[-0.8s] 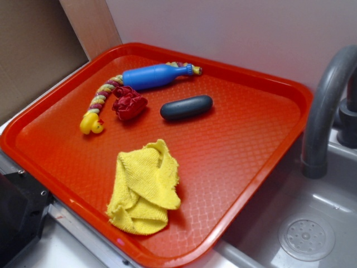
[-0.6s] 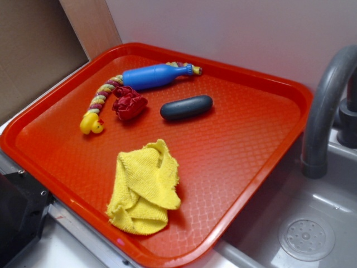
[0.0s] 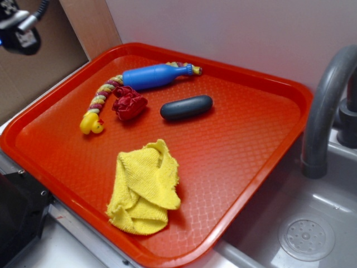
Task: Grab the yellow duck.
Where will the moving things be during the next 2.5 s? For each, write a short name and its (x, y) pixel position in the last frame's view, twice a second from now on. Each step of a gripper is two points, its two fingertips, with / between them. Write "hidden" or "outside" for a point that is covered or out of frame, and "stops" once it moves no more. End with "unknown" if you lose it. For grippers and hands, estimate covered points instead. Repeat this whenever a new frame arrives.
yellow rubber duck: (91, 123) (91, 123) (91, 123) (91, 123) (94, 125) (80, 82)
robot's right gripper: outside/(30, 42) (38, 67)/(75, 70) (70, 98)/(102, 105) (84, 124)/(113, 133) (90, 126)/(112, 134) (78, 90)/(99, 98)

